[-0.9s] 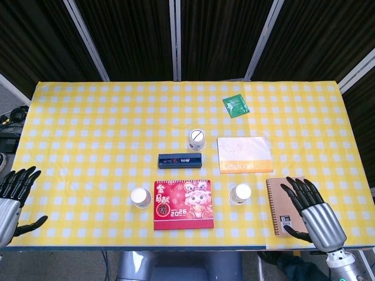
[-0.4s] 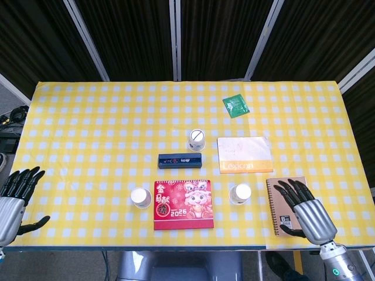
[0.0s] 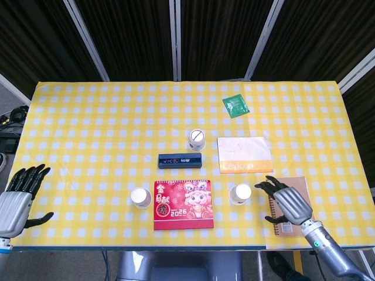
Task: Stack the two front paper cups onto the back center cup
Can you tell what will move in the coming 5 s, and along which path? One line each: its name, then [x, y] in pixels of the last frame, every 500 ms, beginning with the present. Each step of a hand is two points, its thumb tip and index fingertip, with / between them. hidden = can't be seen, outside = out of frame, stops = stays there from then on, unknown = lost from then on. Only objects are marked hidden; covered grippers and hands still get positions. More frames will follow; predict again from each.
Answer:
white paper cup: [240, 194] [240, 194] [240, 194] [233, 174] [223, 147] [197, 133] [195, 133] [197, 132] [196, 137] stops
left robot hand: [53, 214]/[50, 169] [54, 213]/[52, 168] [54, 213]/[50, 168] [53, 212]/[49, 166] [52, 210]/[48, 164] [49, 206]/[44, 160] [48, 205]/[43, 160] [48, 205]/[42, 160] [48, 205]/[42, 160] [56, 206]/[53, 161] [80, 207]/[88, 166]
right robot hand: [265, 218]/[255, 186] [248, 207]/[238, 179] [242, 200]/[235, 181] [236, 181]/[229, 163] [224, 155]/[219, 137] [197, 139]/[193, 121] [194, 139]/[190, 122] [196, 136]/[192, 119] [203, 145]/[196, 113] [241, 164]/[233, 124] [284, 194]/[281, 154]

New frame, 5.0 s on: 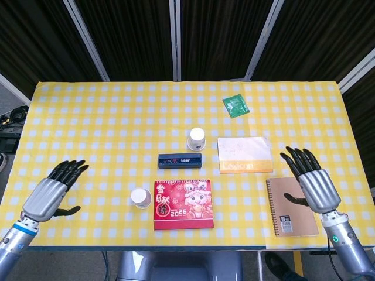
white paper cup: [141, 197] [141, 197] [141, 197] [141, 196] [151, 171] [179, 130] [190, 130] [197, 129] [197, 134] stops
left robot hand: [80, 207]/[88, 166] [112, 208]/[133, 179] [133, 207]/[154, 184] [139, 204]/[149, 189] [147, 179]/[156, 164] [179, 138]/[186, 121] [189, 137]/[196, 122] [196, 137]/[205, 119] [196, 140]/[214, 108] [190, 139]/[206, 102] [129, 146]/[131, 104]
right robot hand: [284, 194]/[281, 154] [289, 205]/[287, 164] [290, 204]/[289, 163] [291, 201]/[291, 160] [293, 200]/[294, 158] [296, 197]/[298, 156] [299, 194]/[302, 153] [300, 193]/[305, 152] [301, 193]/[305, 152] [299, 193]/[304, 152] [298, 196]/[302, 153]

